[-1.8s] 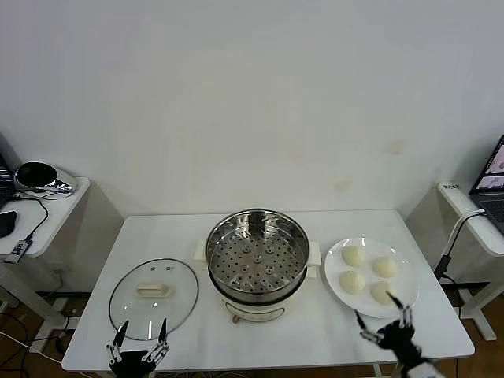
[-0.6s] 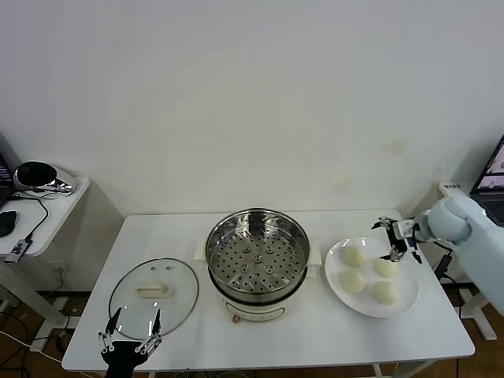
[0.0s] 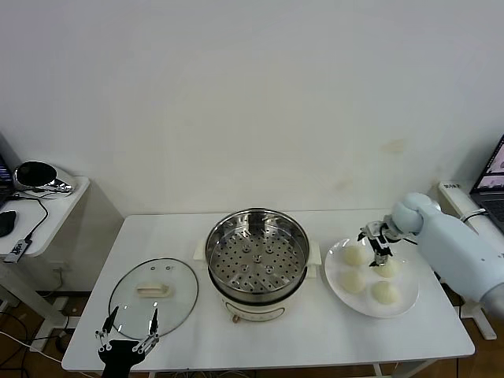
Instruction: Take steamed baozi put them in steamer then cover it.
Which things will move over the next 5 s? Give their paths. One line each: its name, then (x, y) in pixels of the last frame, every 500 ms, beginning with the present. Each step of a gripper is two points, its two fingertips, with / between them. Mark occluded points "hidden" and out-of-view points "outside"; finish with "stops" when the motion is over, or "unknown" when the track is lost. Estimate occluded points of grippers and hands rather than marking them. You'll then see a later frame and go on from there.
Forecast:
white steamed baozi: (354, 255) (354, 255) (353, 254) (352, 232) (331, 206) (279, 205) (253, 225) (253, 231) (254, 235) stops
robot's left gripper: (116, 306)/(155, 308) (116, 306)/(156, 308) (118, 307)/(158, 310) (120, 305)/(159, 309) (118, 302)/(157, 304) (110, 304)/(150, 305) (104, 305)/(144, 306) (103, 306)/(144, 307) (103, 305)/(144, 306) (104, 298)/(145, 300) (104, 296)/(144, 298)
robot's right gripper: (356, 243)/(367, 267) (352, 245)/(362, 269) (354, 247)/(360, 262) (355, 220)/(361, 236) (308, 187)/(317, 205) (254, 207)/(270, 221) (242, 227)/(261, 235) (244, 230)/(263, 237) (247, 219)/(274, 232) (308, 203)/(327, 229) (353, 231)/(365, 259)

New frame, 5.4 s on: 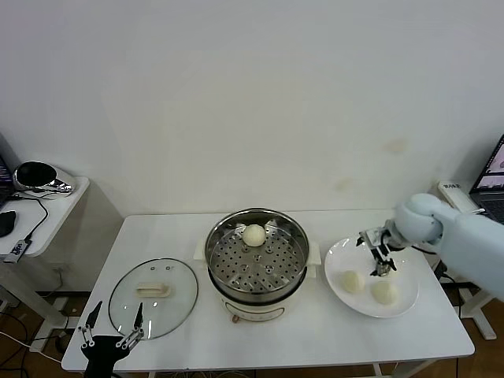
white steamed baozi: (353, 281) (353, 281) (353, 281) (353, 274) (342, 244) (289, 209) (242, 231) (234, 254) stops
robot's left gripper: (100, 301)/(140, 302) (99, 302)/(139, 303) (99, 303)/(139, 305) (98, 303)/(139, 304) (102, 297)/(142, 299) (102, 291)/(142, 293) (97, 292)/(138, 293) (98, 293)/(139, 294) (101, 292)/(142, 294) (107, 289)/(146, 291) (107, 295)/(147, 298)
robot's right gripper: (357, 256)/(369, 284) (348, 265)/(359, 291) (346, 272)/(355, 294) (351, 269)/(357, 284) (335, 218)/(341, 235) (271, 205)/(276, 223) (237, 230)/(241, 248) (233, 248)/(236, 267) (244, 225)/(248, 254) (326, 221)/(336, 250) (375, 255)/(389, 285)

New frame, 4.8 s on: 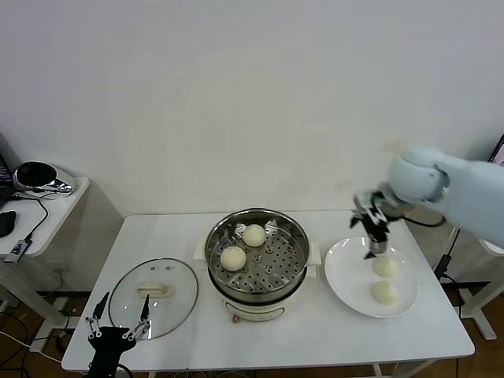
white steamed baozi: (384, 292) (384, 292) (384, 292) (384, 292) (388, 291) (371, 243) (310, 245) (261, 249) (260, 266) (258, 280) (258, 280)
robot's left gripper: (107, 292)/(147, 295) (106, 299)/(146, 301) (103, 300)/(143, 302) (101, 301)/(142, 303) (100, 300)/(140, 302) (102, 293)/(142, 295) (96, 290)/(137, 291) (90, 292)/(131, 292) (89, 294)/(131, 293) (89, 294)/(130, 293) (97, 288)/(138, 289)
robot's right gripper: (364, 240)/(376, 270) (386, 270)/(400, 299) (388, 279)/(400, 307) (382, 285)/(391, 308) (385, 283)/(391, 299) (358, 226)/(365, 242) (285, 218)/(297, 233) (253, 255)/(271, 264) (251, 275)/(270, 280) (244, 270)/(275, 276) (284, 232)/(312, 252)

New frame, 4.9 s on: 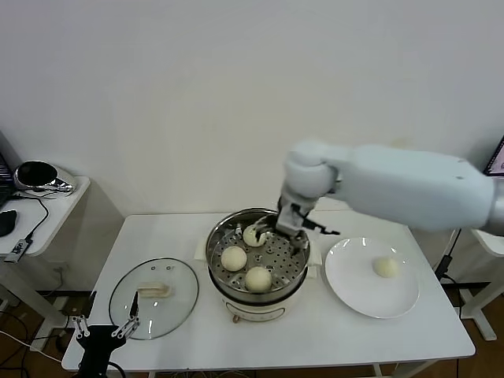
white steamed baozi: (385, 266) (385, 266) (385, 266) (385, 266) (386, 267) (387, 260) (381, 234) (328, 219) (289, 229) (277, 244) (278, 250)
robot's left gripper: (95, 290)/(136, 290) (107, 286)/(147, 289) (104, 291)/(144, 294) (96, 295)/(136, 297) (95, 295)/(135, 297) (94, 294)/(135, 296) (100, 289)/(140, 291) (103, 286)/(143, 288) (98, 285)/(139, 287) stops
robot's right gripper: (269, 238)/(299, 256) (351, 227)/(369, 256) (389, 246)/(401, 274) (385, 252)/(394, 277) (385, 259)/(392, 281) (389, 260)/(393, 276) (380, 224)/(385, 241) (320, 205)/(326, 225) (285, 226)/(289, 246) (278, 239)/(281, 259) (280, 235)/(283, 261)

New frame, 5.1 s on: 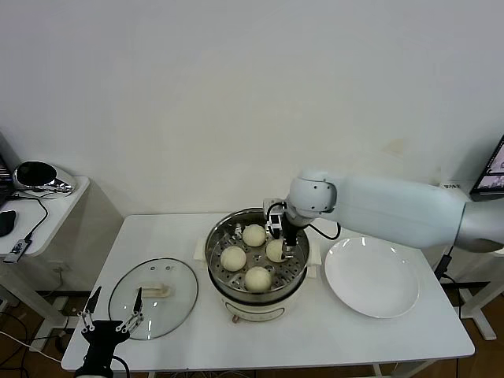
glass lid with cream handle: (154, 298) (154, 298) (154, 298) (154, 298) (154, 298) (154, 298) (154, 298) (148, 297) (133, 287) (116, 254) (177, 245)
robot's left gripper: (99, 286)/(139, 287) (99, 285)/(139, 286) (92, 289)/(133, 291) (96, 282)/(125, 297) (131, 285)/(141, 304) (142, 268)/(148, 288) (146, 259)/(152, 278) (146, 266)/(149, 273) (129, 260)/(130, 262) (106, 221)/(108, 223) (169, 208)/(170, 210)
robot's right gripper: (280, 230)/(283, 258) (274, 202)/(267, 234) (291, 169)/(268, 196) (391, 206)/(355, 215) (482, 255)/(438, 250) outside/(459, 269) outside/(459, 278) (497, 287)/(451, 279) (483, 283)/(439, 277) (464, 282)/(421, 278) (453, 282)/(411, 279)

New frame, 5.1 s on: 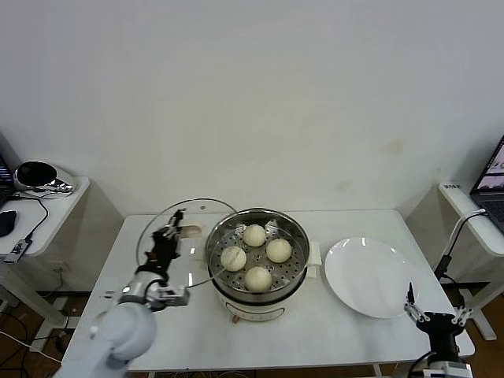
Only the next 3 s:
glass lid with cream handle: (190, 243) (216, 245) (241, 247) (257, 249) stops
robot's left gripper: (180, 208)/(181, 210) (227, 209)/(228, 212) (248, 212)/(248, 215) (255, 216)/(255, 218) (257, 218)/(257, 221) (254, 217)/(256, 227) (214, 233)/(236, 255)
robot's right gripper: (450, 282)/(409, 279) (443, 284)/(402, 282) (438, 286)/(398, 284) (436, 287)/(397, 285) (434, 287)/(395, 286) (432, 287)/(393, 287) (424, 287)/(386, 288)

